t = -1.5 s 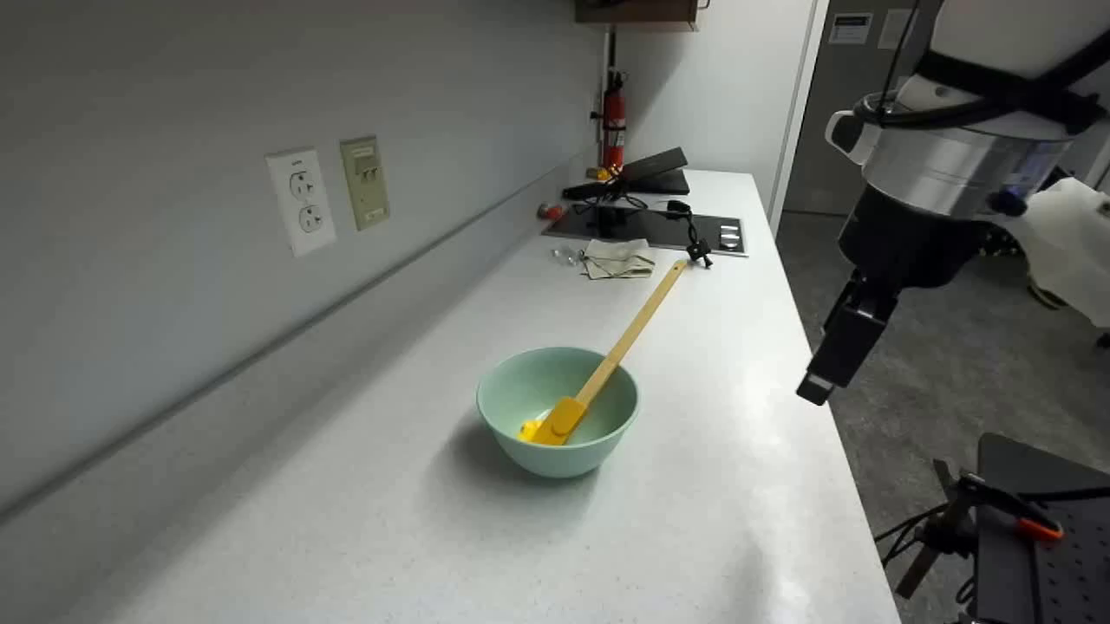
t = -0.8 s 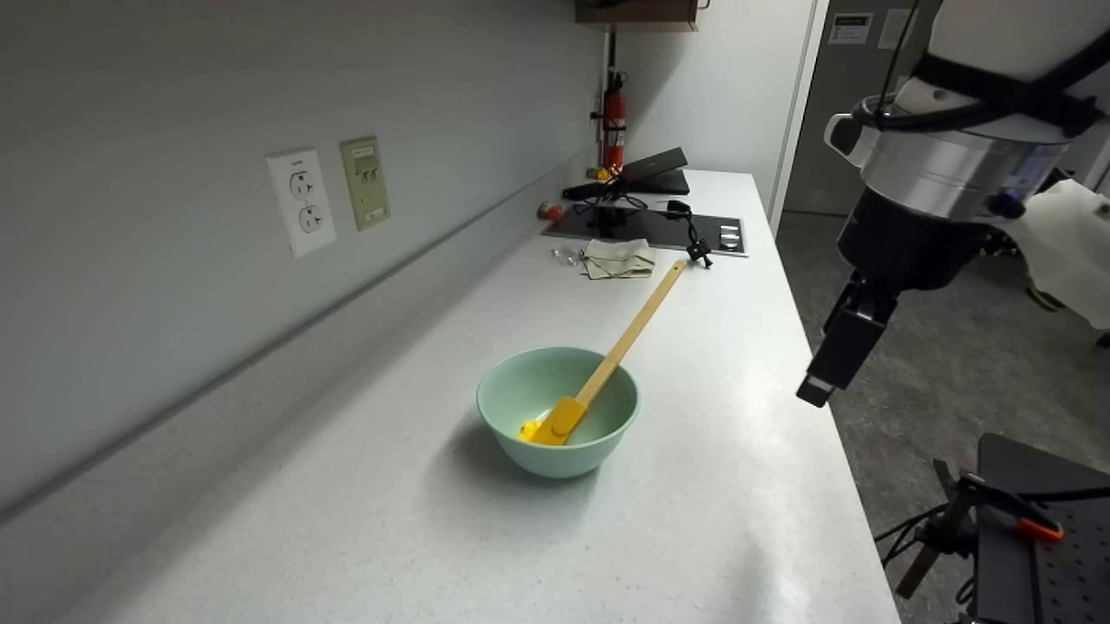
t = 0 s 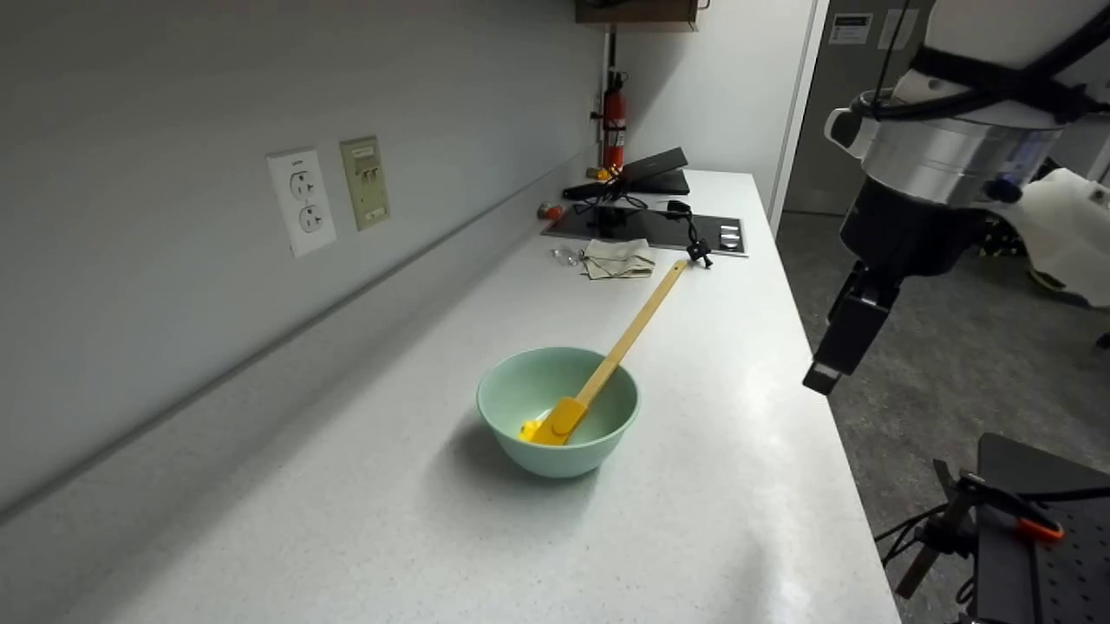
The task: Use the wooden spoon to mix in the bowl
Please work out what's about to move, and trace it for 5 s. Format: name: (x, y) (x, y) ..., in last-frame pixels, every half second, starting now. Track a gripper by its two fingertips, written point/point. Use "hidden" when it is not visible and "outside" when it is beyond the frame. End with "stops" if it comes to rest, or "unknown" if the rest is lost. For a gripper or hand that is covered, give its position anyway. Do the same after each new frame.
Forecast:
gripper: (840, 333)/(816, 384) (886, 258)/(877, 294) (877, 263)/(868, 300) (803, 280)/(803, 320) (788, 280)/(788, 320) (741, 251)/(747, 296) (699, 242)/(711, 290) (685, 244)/(704, 294) (640, 275)/(681, 325) (629, 289)/(676, 334) (629, 285)/(677, 327)

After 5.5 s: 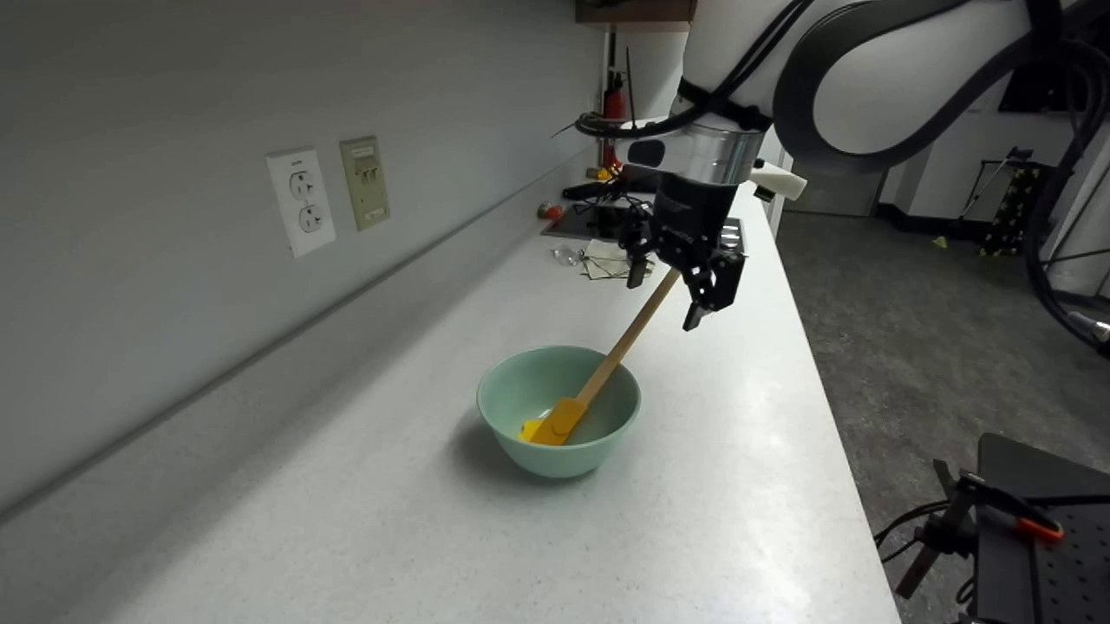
wooden spatula with yellow head: (605, 362) (605, 363) (593, 369) (584, 361) (575, 353) (576, 353) (579, 355) (568, 359) stops
mint green bowl: (558, 411) (558, 411) (558, 411) (552, 408) (545, 404) (545, 404) (545, 404) (531, 409) stops
yellow food pieces: (546, 433) (547, 433) (552, 433) (546, 431) (540, 428) (535, 430) (530, 433) (522, 439) stops
gripper: (637, 288)/(689, 326) (653, 306)/(687, 330) (659, 315)/(669, 323) (643, 291)/(652, 299) (636, 288)/(646, 296) (637, 275)/(647, 282) (633, 277)/(644, 284) (622, 294)/(632, 302) (628, 278)/(639, 285) (627, 288)/(638, 295) (620, 287)/(631, 295)

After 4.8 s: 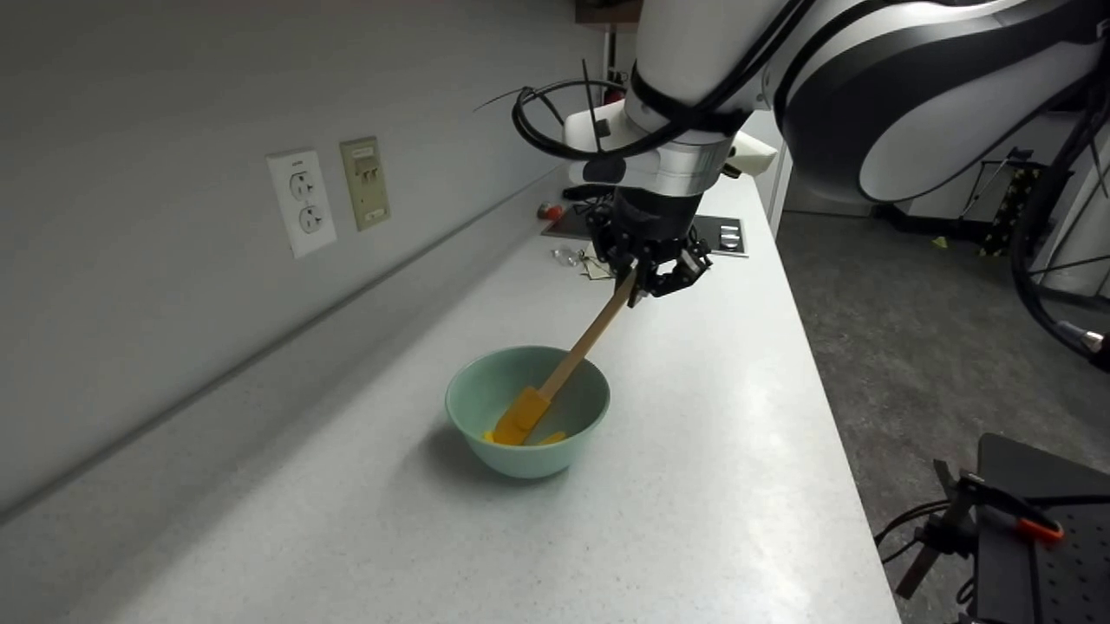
wooden spatula with yellow head: (567, 364) (566, 345) (562, 351) (558, 358) (552, 343) (557, 358) (565, 359) (569, 345) (566, 345) (561, 357) (556, 368)
yellow food pieces: (519, 440) (519, 440) (519, 440) (519, 440) (519, 441) (521, 442) (534, 436) (539, 427) (537, 427) (533, 431) (530, 435)
gripper: (621, 292)/(632, 300) (620, 269)/(631, 277) (623, 272)/(634, 279) (612, 284)/(623, 292) (611, 269)/(622, 277) (610, 286)/(621, 293) (614, 289)/(625, 296) (618, 273)/(629, 280) (615, 261)/(625, 269) (615, 283)/(626, 290) (609, 298)/(620, 306)

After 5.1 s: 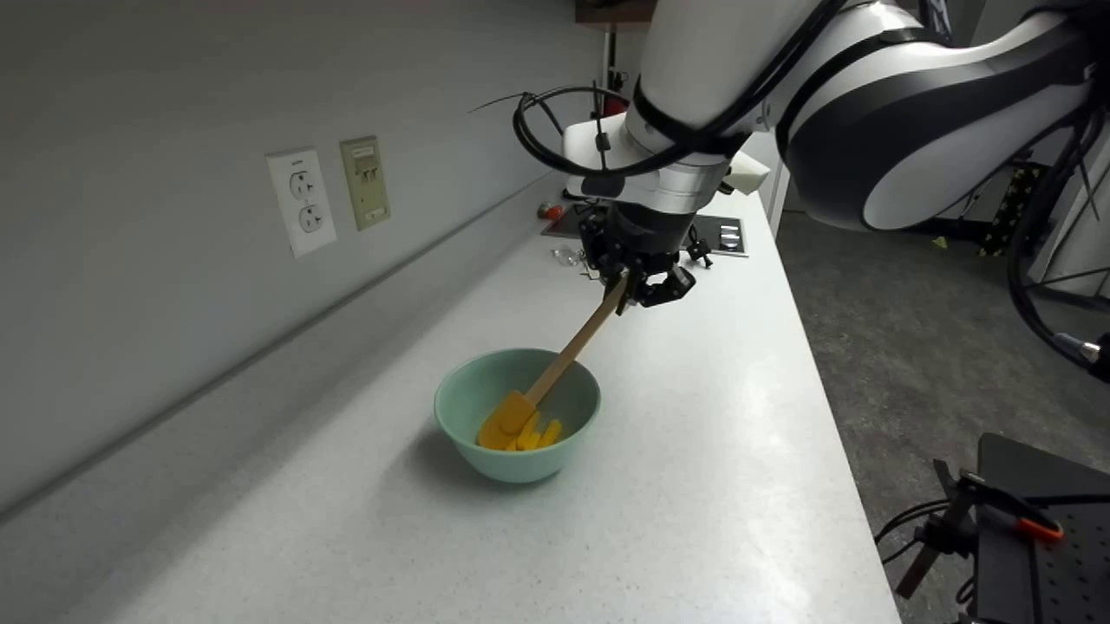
gripper: (609, 299)/(620, 308) (608, 282)/(619, 290) (612, 277)/(623, 284) (615, 290)/(627, 297) (608, 308)/(619, 316) (606, 302)/(617, 310) (606, 270)/(617, 278) (605, 287)/(616, 294) (611, 310)/(623, 318) (612, 289)/(623, 297) (619, 281)/(630, 289)

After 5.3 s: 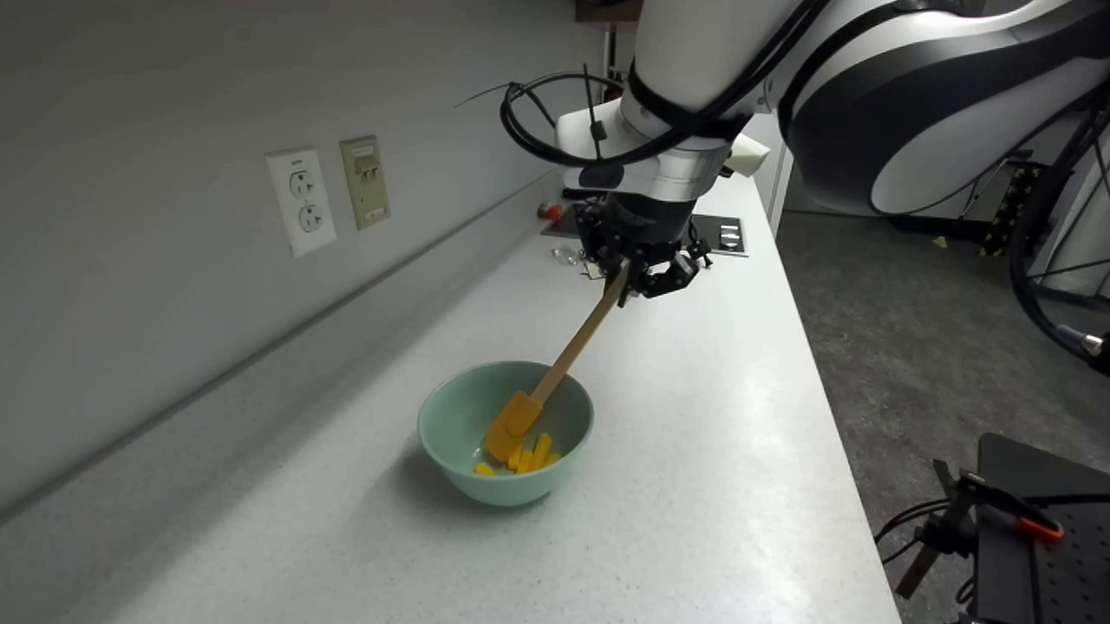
wooden spatula with yellow head: (558, 369) (538, 382) (515, 373) (542, 395) (564, 413) (553, 405) (540, 395) (538, 400) (554, 431) stops
mint green bowl: (506, 432) (506, 432) (496, 432) (502, 446) (507, 461) (507, 473) (508, 482) stops
yellow food pieces: (522, 456) (522, 456) (513, 456) (525, 471) (534, 486) (528, 503) (523, 514) stops
gripper: (610, 292)/(622, 299) (592, 304)/(604, 313) (580, 296)/(591, 306) (585, 298)/(596, 307) (616, 335)/(629, 342) (616, 322)/(630, 329) (602, 308)/(614, 316) (604, 315)/(615, 324) (620, 343)/(633, 351) (625, 346)/(637, 354) (618, 331)/(640, 346)

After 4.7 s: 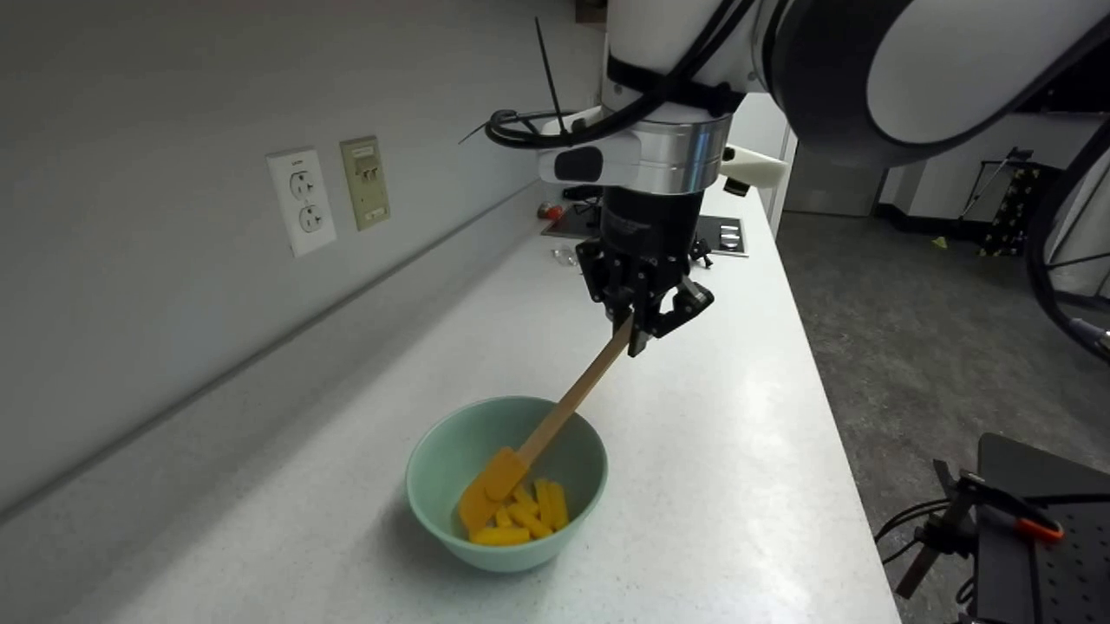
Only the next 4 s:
gripper: (622, 340)/(634, 348) (613, 324)/(647, 347) (600, 285)/(661, 331) (609, 263)/(665, 313) (631, 245)/(675, 297) (673, 228)/(714, 277) (729, 201)/(773, 241) (740, 145)/(770, 163) (741, 143)/(770, 161)

